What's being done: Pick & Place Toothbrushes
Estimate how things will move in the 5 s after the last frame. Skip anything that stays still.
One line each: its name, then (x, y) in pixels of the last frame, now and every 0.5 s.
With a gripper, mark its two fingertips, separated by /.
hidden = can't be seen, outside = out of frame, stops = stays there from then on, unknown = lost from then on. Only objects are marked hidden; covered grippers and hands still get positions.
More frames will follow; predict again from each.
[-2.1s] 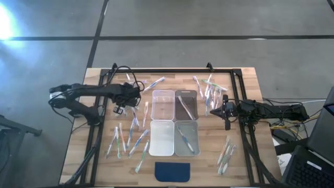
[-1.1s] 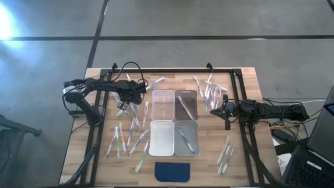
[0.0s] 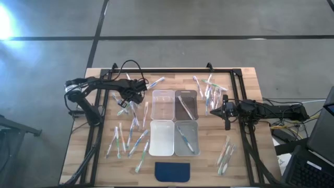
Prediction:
green and white toothbrush: (134, 98) (134, 98) (134, 94) (132, 86) (139, 83) (151, 85) (162, 89) (165, 90) (166, 93) (166, 98) (163, 102)
robot's left gripper: (131, 94)/(129, 96) (127, 95)/(127, 95) (127, 86)/(127, 86) (130, 81)/(130, 81) (136, 82)/(136, 82) (149, 88)/(149, 88) (161, 95)/(161, 95) (161, 92)/(161, 92) (162, 97)/(162, 97) (163, 101)/(163, 101) (160, 104)/(160, 104)

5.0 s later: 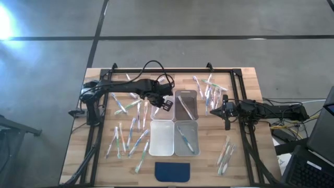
robot's left gripper: (160, 104)/(160, 104) (159, 105)/(159, 105) (160, 106)/(160, 106) (161, 106)/(162, 107) (160, 107)/(162, 109) (151, 102)/(153, 105) (145, 94)/(148, 97) (137, 83)/(141, 86) (131, 90)/(134, 92) (130, 100)/(134, 101) (127, 105)/(131, 106)

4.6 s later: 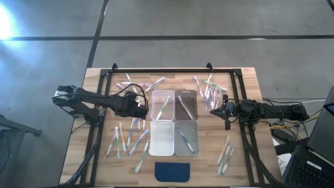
grey and white toothbrush: (139, 117) (139, 117) (139, 117) (140, 118) (139, 119) (137, 119) (141, 115) (149, 110) (162, 119) (170, 130) (163, 133)
robot's left gripper: (130, 100)/(133, 102) (130, 106)/(133, 107) (136, 112)/(139, 113) (139, 115)/(142, 116) (138, 117)/(141, 118) (138, 118)/(139, 118) (143, 112)/(144, 113) (151, 105)/(152, 105) (166, 114)/(167, 115) (173, 126)/(174, 127) (165, 126)/(166, 127)

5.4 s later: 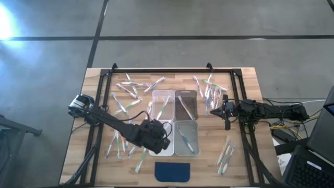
robot's left gripper: (165, 131)/(165, 131) (164, 132)/(165, 133) (164, 133)/(164, 134) (162, 133)/(164, 134) (163, 136)/(165, 139) (141, 132)/(144, 135) (142, 133)/(145, 136) (146, 135)/(149, 138) (149, 134)/(152, 137) (137, 129)/(140, 132) (137, 119)/(139, 122)

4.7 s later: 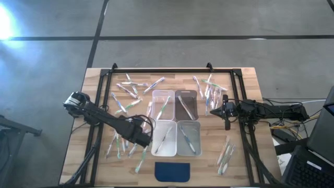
robot's left gripper: (133, 126)/(135, 128) (145, 117)/(147, 119) (154, 119)/(154, 121) (140, 116)/(141, 117) (136, 114)/(136, 114) (135, 118)/(135, 118) stops
robot's right gripper: (210, 112)/(210, 112) (210, 112)/(210, 112) (210, 112)/(210, 112) (210, 112)/(210, 112) (210, 112)/(210, 112) (210, 112)/(210, 112) (210, 111)/(210, 111) (218, 88)/(218, 88) (209, 87)/(209, 87) (208, 111)/(208, 111) (213, 130)/(213, 130)

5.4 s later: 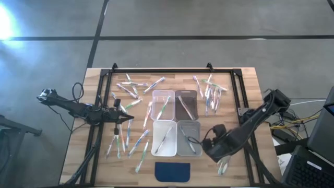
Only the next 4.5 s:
orange and white toothbrush: (223, 151) hidden hidden hidden hidden hidden hidden (218, 133) (213, 114) (210, 102)
robot's right gripper: (217, 144)/(218, 144) (219, 149)/(225, 148) (216, 151)/(222, 150) (217, 154)/(223, 153) (216, 154)/(222, 154) (218, 154)/(220, 154) (217, 153)/(217, 153) (218, 134)/(218, 134) (211, 109)/(211, 109) (202, 97)/(202, 97)

